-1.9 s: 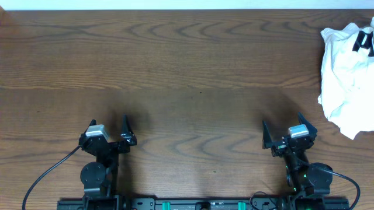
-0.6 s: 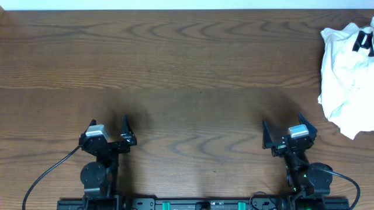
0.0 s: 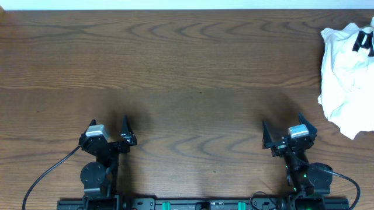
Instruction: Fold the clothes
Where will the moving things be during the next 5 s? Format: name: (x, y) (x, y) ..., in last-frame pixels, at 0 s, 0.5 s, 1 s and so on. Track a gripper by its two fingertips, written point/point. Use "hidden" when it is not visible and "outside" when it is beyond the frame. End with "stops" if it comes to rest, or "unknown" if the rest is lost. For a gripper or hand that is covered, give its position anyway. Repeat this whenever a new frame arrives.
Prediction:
robot's right gripper: (264, 121)/(296, 113) (264, 121)/(296, 113) (264, 121)/(296, 113) (264, 121)/(296, 113) (264, 121)/(296, 113) (264, 121)/(296, 113) (242, 139)/(265, 118) (240, 147)/(260, 120) (250, 129)/(276, 116) (275, 116)/(305, 118) (290, 98)/(325, 101)

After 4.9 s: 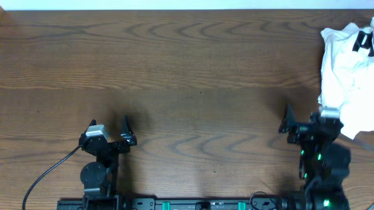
white T-shirt with black print: (352, 79) (352, 79) (352, 79) (352, 79) (352, 79) (352, 79) (346, 76) (331, 68) (301, 70) (260, 78) (220, 86)
robot's right gripper: (288, 103)/(324, 106) (292, 76)/(323, 79) (343, 75)/outside (366, 94)/outside outside (363, 106)/outside (362, 108)/(362, 108) (336, 64)/(336, 64) (260, 59)/(260, 59) (187, 67)/(187, 67) (164, 75)/(174, 74)

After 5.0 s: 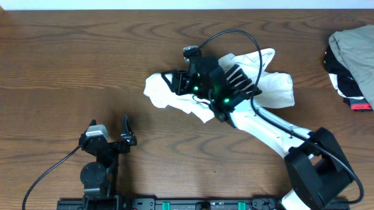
robot's left gripper: (97, 120)/(126, 116) (96, 120)/(126, 116) (97, 120)/(126, 116) (132, 118)/(149, 122) (130, 130)/(150, 129) (135, 120)/(157, 110) (161, 118)/(182, 104) (175, 112)/(194, 99) (181, 108)/(191, 101) (184, 108)/(186, 107) (184, 108)/(185, 108)
robot's right gripper: (164, 75)/(174, 74) (251, 65)/(276, 73) (274, 77)/(300, 88) (273, 79)/(299, 90) (273, 79)/(299, 90) (273, 79)/(299, 90) (273, 79)/(299, 90) (282, 79)/(308, 91) (284, 79)/(309, 90) (288, 85)/(309, 94) (272, 89)/(288, 93)

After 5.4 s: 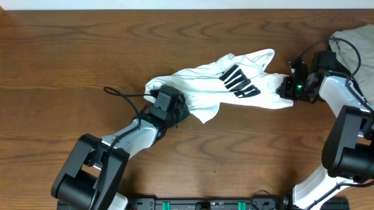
white T-shirt with black print: (220, 86) (220, 86) (220, 86) (220, 86) (220, 86) (220, 87) (224, 89) (230, 92) (230, 96) (231, 105) (235, 119)
robot's left gripper: (184, 108)/(185, 108) (184, 108)/(185, 108) (184, 108)/(185, 108) (184, 108)/(185, 108) (184, 108)/(185, 108) (185, 109)/(186, 109) (189, 107)/(189, 106) (182, 107)/(182, 107) (180, 109)/(181, 109) (183, 115)/(184, 115) (179, 121)/(179, 121)
robot's right gripper: (277, 91)/(277, 91) (273, 90)/(288, 93) (274, 89)/(291, 93) (272, 89)/(288, 93) (272, 90)/(286, 93) (278, 93)/(278, 93) (284, 84)/(284, 84) (295, 78)/(295, 78) (299, 80)/(299, 80) (312, 84)/(312, 84) (329, 89)/(329, 89)

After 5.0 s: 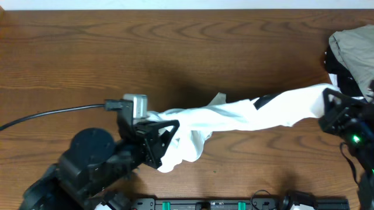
white T-shirt with black print: (235, 119) (240, 106) (241, 98) (250, 121) (229, 92) (202, 75) stops
robot's left gripper: (179, 121)/(179, 121) (161, 93)/(162, 93) (169, 96)/(170, 96) (174, 105)/(174, 106) (158, 73)/(159, 73) (142, 47)/(161, 38) (120, 65)/(149, 56) (126, 83)/(156, 77) (127, 86)/(157, 79) stops
robot's right gripper: (329, 89)/(329, 89) (332, 63)/(332, 63) (337, 76)/(337, 76) (353, 85)/(353, 85) (316, 41)/(316, 41) (262, 27)/(276, 32) (247, 47)/(274, 52) (216, 92)/(236, 92) (186, 118)/(198, 111) (190, 122)/(200, 114) (185, 124)/(195, 115)

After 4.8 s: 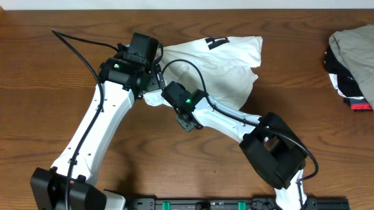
white T-shirt with black print: (202, 76) (202, 76) (203, 77) (206, 86) (209, 97) (213, 108) stops
robot's left gripper: (125, 86)/(155, 79) (125, 86)/(155, 79) (125, 86)/(155, 79) (126, 86)/(156, 80) (125, 87)/(155, 80) (125, 87)/(155, 81) (136, 98)/(166, 94) (159, 109)/(189, 110) (165, 135)/(195, 135) (164, 141)/(193, 139) (166, 143)/(193, 142)
robot's right gripper: (187, 121)/(197, 113) (185, 123)/(192, 117) (193, 123)/(193, 123) (206, 135)/(206, 135) (220, 150)/(220, 150) (209, 157)/(230, 144) (207, 121)/(230, 115) (231, 88)/(256, 91) (228, 88)/(254, 91) (234, 85)/(260, 89) (235, 87)/(260, 91)

